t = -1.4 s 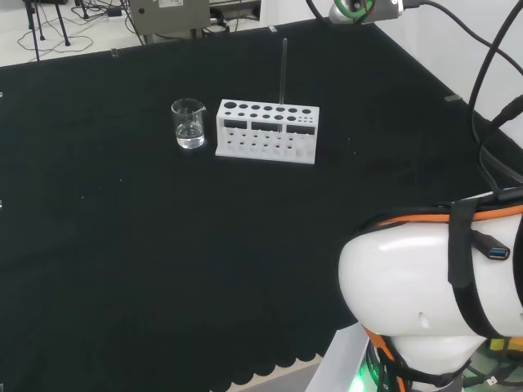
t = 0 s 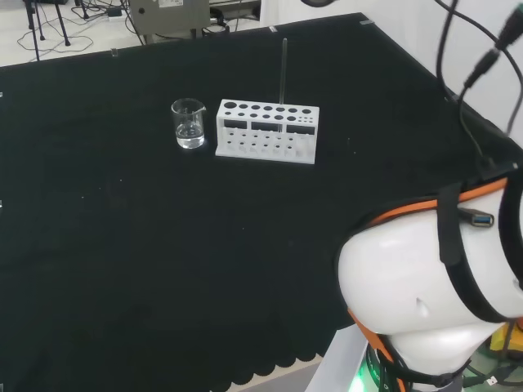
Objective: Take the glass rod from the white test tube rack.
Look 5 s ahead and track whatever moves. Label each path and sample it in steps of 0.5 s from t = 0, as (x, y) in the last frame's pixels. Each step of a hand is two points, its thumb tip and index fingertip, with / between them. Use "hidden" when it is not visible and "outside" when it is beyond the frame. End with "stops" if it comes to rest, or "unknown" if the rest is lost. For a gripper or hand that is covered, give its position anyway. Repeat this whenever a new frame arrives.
robot hand: outside outside outside outside outside outside (313, 15)/(270, 4) (312, 24)/(269, 10) (313, 33)/(270, 19) (316, 43)/(273, 28) (318, 56)/(276, 40)

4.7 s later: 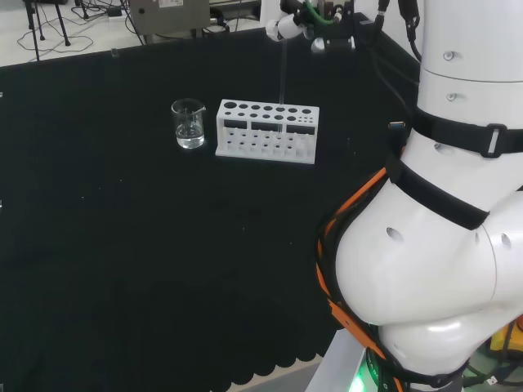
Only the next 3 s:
clear glass rod: (282, 91) (282, 91) (282, 91) (281, 90) (280, 88) (278, 70) (273, 35)
robot hand: (317, 47)/(274, 32) (318, 59)/(276, 44) (315, 65)/(274, 51) (310, 69)/(274, 56) (307, 67)/(276, 53) (305, 59)/(275, 41) (305, 40)/(276, 16)

